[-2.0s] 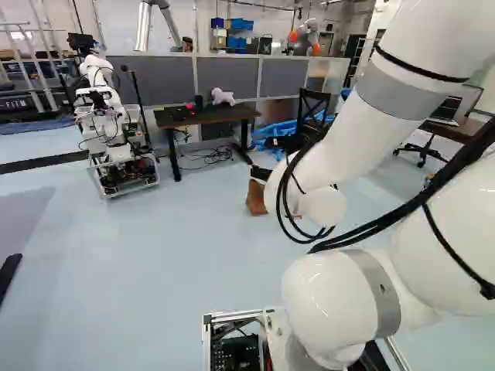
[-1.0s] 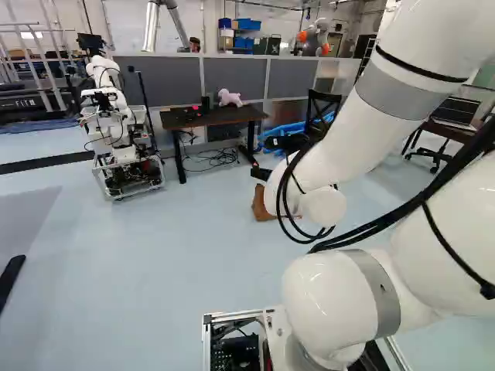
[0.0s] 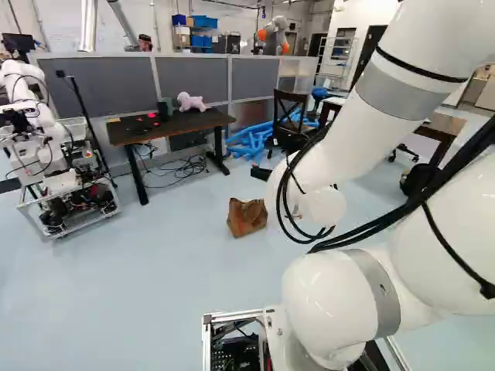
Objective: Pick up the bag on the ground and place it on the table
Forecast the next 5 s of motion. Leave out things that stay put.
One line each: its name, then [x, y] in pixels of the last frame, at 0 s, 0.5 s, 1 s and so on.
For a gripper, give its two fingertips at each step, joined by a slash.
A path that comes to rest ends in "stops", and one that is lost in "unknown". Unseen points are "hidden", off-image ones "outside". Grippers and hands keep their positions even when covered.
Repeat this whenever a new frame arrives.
brown paper bag: [247, 216] [244, 226] [243, 235] [244, 247] [246, 259] [247, 270] stops
robot's right gripper: [256, 166]/[290, 165] [256, 166]/[290, 165] [256, 166]/[290, 165] [256, 166]/[290, 165] [256, 166]/[290, 165] [256, 166]/[289, 165] [254, 163]/[287, 162] [249, 168]/[280, 166] [241, 178]/[270, 176] [236, 194]/[264, 191] [234, 214]/[262, 210]

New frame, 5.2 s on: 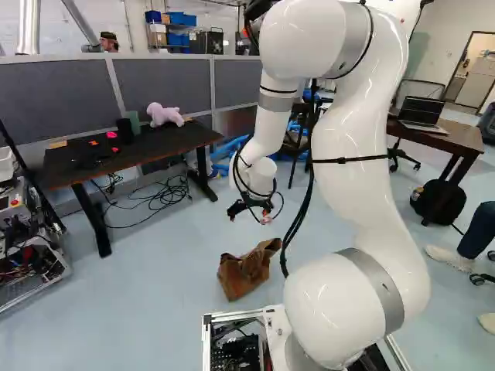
robot's right gripper: [234, 220]/[262, 216] [234, 226]/[262, 223] [234, 234]/[262, 233] [234, 240]/[262, 240] [234, 245]/[262, 248] [235, 246]/[260, 255] [236, 245]/[258, 260] [238, 248]/[254, 266] [240, 251]/[251, 272] [240, 252]/[251, 274] [243, 261]/[247, 269]

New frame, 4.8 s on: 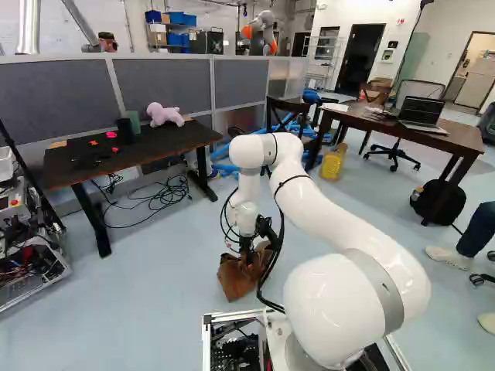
brown paper bag: [247, 272] [246, 274] [246, 275] [246, 271] [247, 267] [247, 263] [248, 258] [247, 256] [249, 258] [252, 264] [257, 265]
robot's right gripper: [242, 257]/[249, 271] [245, 265]/[246, 265] [245, 262]/[246, 263] [246, 258]/[246, 258] [246, 253]/[246, 254] [246, 249]/[247, 250] [247, 244]/[247, 245] [246, 241]/[246, 241] [242, 245]/[243, 245] [248, 249]/[248, 250] [255, 250]/[256, 251]

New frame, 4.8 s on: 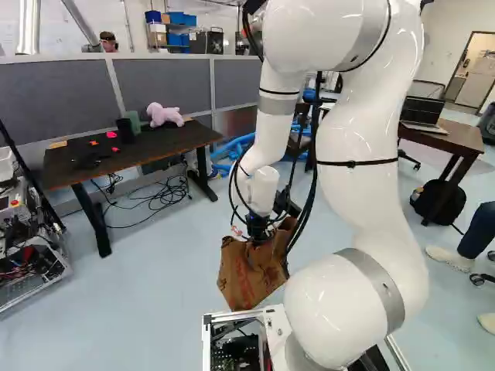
brown paper bag: [254, 267] [260, 261] [266, 254] [278, 248] [283, 237] [284, 221] [281, 212] [278, 205] [274, 199] [273, 193] [274, 186]
robot's right gripper: [253, 251]/[254, 252] [255, 246]/[256, 247] [262, 238]/[263, 239] [273, 234]/[274, 235] [279, 223]/[280, 224] [280, 209]/[281, 210] [279, 198]/[279, 199] [275, 191]/[276, 192] [271, 186]/[272, 187] [271, 179]/[272, 180] [272, 171]/[272, 172]

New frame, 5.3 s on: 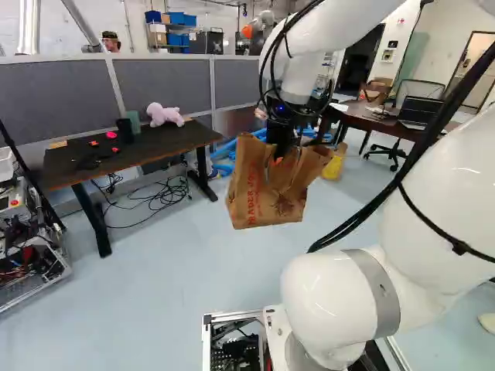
brown paper bag: [275, 182] [276, 176] [281, 167] [282, 162] stops
robot's right gripper: [272, 167]/[273, 168] [274, 160]/[275, 161] [280, 151]/[280, 152] [281, 145]/[282, 146] stops

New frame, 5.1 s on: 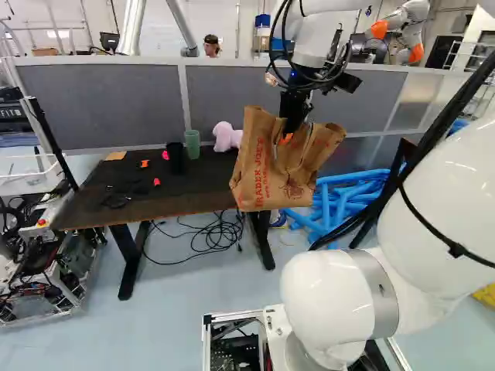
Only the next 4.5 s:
brown paper bag: [282, 162] [282, 162] [283, 162] [281, 160] [276, 161] [271, 161] [269, 164] [269, 167] stops
robot's right gripper: [281, 145]/[282, 146] [281, 145]/[282, 146] [281, 145]/[282, 146] [280, 143]/[280, 144] [275, 145]/[276, 145] [271, 147]/[272, 147] [267, 150]/[268, 151] [267, 155]/[267, 156] [263, 150]/[272, 159] [260, 143]/[277, 160]

